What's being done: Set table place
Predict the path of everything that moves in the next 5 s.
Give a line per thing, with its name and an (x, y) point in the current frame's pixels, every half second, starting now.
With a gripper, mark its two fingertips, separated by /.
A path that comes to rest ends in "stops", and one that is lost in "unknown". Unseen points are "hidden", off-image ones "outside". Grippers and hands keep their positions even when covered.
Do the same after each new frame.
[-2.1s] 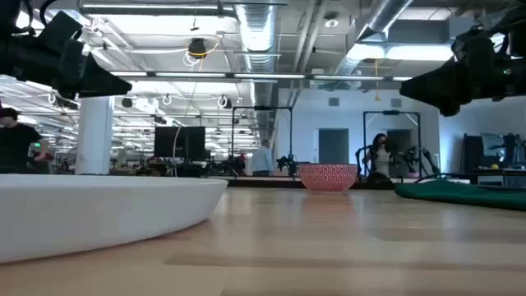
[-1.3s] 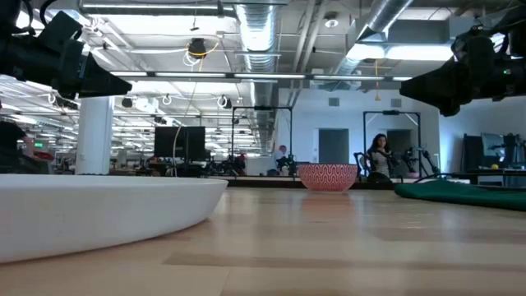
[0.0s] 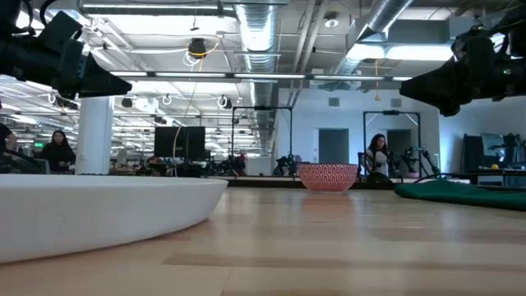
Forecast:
white plate: (95, 213) (95, 213) (95, 213) (95, 213) (94, 213) (92, 212) (90, 195) (87, 175) (139, 176) (204, 182) (257, 189)
robot's left gripper: (128, 93)/(131, 91) (128, 93)/(131, 91) (132, 87)/(130, 81) (120, 86)/(109, 72) (86, 133)/(72, 120) (40, 199)/(23, 196) (48, 194)/(45, 193) (79, 165)/(79, 165) (195, 94)/(195, 94) (242, 124)/(242, 124) (249, 160)/(249, 160)
robot's right gripper: (403, 85)/(401, 92) (403, 85)/(401, 92) (403, 85)/(401, 92) (402, 86)/(401, 92) (401, 90)/(401, 96) (401, 90)/(401, 96) (401, 90)/(401, 96) (401, 90)/(401, 96) (401, 90)/(401, 96) (400, 93)/(401, 98) (399, 96)/(400, 101)

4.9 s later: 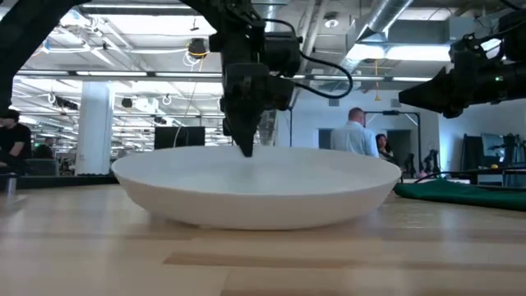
white plate: (256, 187) (259, 196) (264, 200) stops
robot's left gripper: (245, 157)/(245, 157) (245, 181)/(245, 181) (249, 192)/(249, 192) (247, 194)/(247, 194) (246, 193)/(248, 192) (241, 191)/(243, 188) (251, 121)/(252, 117) (233, 38)/(234, 35) (196, 48)/(197, 44) (194, 65)/(194, 62) (190, 82)/(190, 78)
robot's right gripper: (399, 96)/(400, 100) (398, 102)/(399, 106) (397, 113)/(398, 117) (397, 116)/(397, 120) (397, 116)/(397, 120) (397, 117)/(397, 120) (397, 116)/(397, 120) (394, 98)/(395, 104) (378, 71)/(383, 81) (348, 101)/(356, 108) (343, 150)/(352, 154)

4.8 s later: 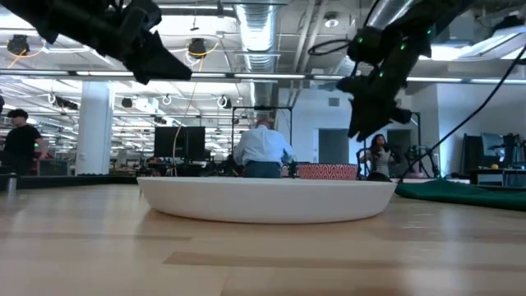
red patterned bowl: (327, 178) (327, 178) (327, 178) (327, 178) (328, 177) (317, 160) (298, 133) (281, 129) (267, 133) (268, 165) (265, 166)
robot's left gripper: (191, 79)/(192, 76) (189, 72)/(189, 69) (179, 68)/(179, 65) (178, 70)/(178, 67) (178, 71)/(178, 68) (176, 77)/(176, 75) (176, 80)/(175, 78) (175, 82)/(175, 80) (171, 93)/(170, 91) (169, 105)/(168, 103) (169, 105)/(169, 103)
robot's right gripper: (348, 139)/(357, 143) (339, 161)/(348, 164) (339, 173)/(349, 176) (337, 172)/(346, 175) (340, 173)/(344, 174) (338, 171)/(340, 172) (306, 132)/(307, 133) (284, 74)/(285, 76) (272, 137)/(273, 138) (268, 161)/(270, 162) (275, 164)/(277, 165)

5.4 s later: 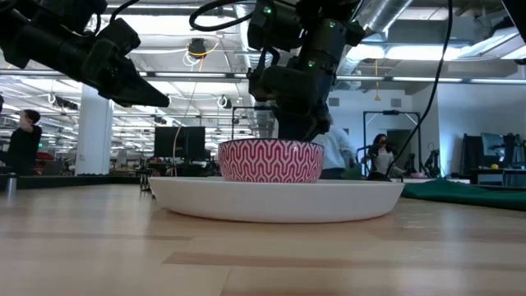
robot's left gripper: (169, 105)/(169, 103) (169, 105)/(169, 103) (169, 105)/(169, 103) (169, 105)/(169, 103) (168, 107)/(168, 104) (163, 106)/(164, 104) (151, 123)/(154, 121) (150, 164)/(153, 163) (145, 179)/(148, 177) stops
robot's right gripper: (280, 166)/(282, 167) (281, 167)/(283, 168) (281, 167)/(284, 169) (280, 113)/(287, 120) (301, 15)/(309, 29) (343, 27)/(350, 36) (362, 47)/(369, 55) stops

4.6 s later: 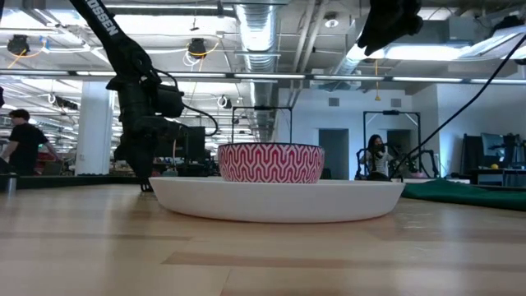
white plate: (276, 199) (276, 199) (276, 199) (276, 199) (276, 199) (276, 199) (276, 199) (279, 199) (285, 199) (290, 198) (293, 198)
red patterned bowl: (270, 169) (270, 169) (270, 169) (270, 169) (270, 169) (270, 169) (270, 169) (273, 169) (278, 169) (282, 169) (285, 169)
fork with teal handle: (153, 192) (153, 193) (152, 194) (151, 196) (151, 197) (152, 197) (152, 197) (163, 189) (181, 176) (200, 163) (225, 139)
robot's left gripper: (145, 181)/(148, 179) (146, 179)/(148, 176) (146, 180)/(148, 176) (143, 177)/(146, 173) (148, 179)/(149, 175) (153, 181)/(155, 177) (155, 184)/(156, 180) (158, 185)/(158, 183) (169, 178)/(169, 178) (180, 148)/(180, 148) (228, 97)/(228, 97)
robot's right gripper: (360, 48)/(366, 56) (360, 48)/(366, 56) (360, 48)/(366, 56) (360, 48)/(366, 56) (360, 48)/(366, 56) (360, 48)/(366, 56) (360, 49)/(367, 57) (360, 49)/(367, 57) (354, 61)/(363, 68) (324, 107)/(334, 107) (280, 90)/(289, 95)

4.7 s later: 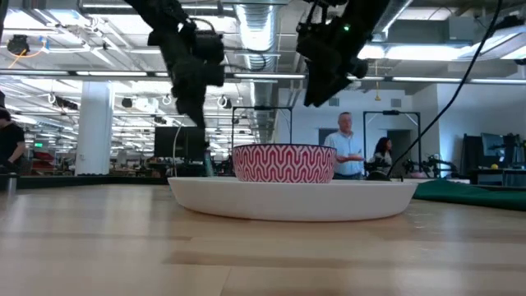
fork with teal handle: (207, 158) (237, 127) (266, 95) (276, 84) (286, 84) (291, 88) (299, 90) (336, 92) (390, 95) (422, 143) (442, 182)
robot's left gripper: (202, 129)/(202, 129) (235, 85)/(235, 85) (250, 68)/(250, 68) (259, 59)/(259, 59) (263, 54)/(263, 54) (262, 57)/(262, 56) (261, 59)/(261, 58) (243, 84)/(243, 78) (229, 119)/(228, 113) (227, 126)/(227, 120) (227, 126)/(228, 119)
robot's right gripper: (305, 106)/(316, 106) (276, 88)/(286, 93) (267, 77)/(276, 86) (266, 75)/(275, 86) (273, 84)/(276, 87) (278, 89)/(279, 90) (282, 93)/(283, 94) (334, 101)/(335, 102) (366, 101)/(367, 103) (396, 157)/(398, 159) (416, 200)/(419, 203)

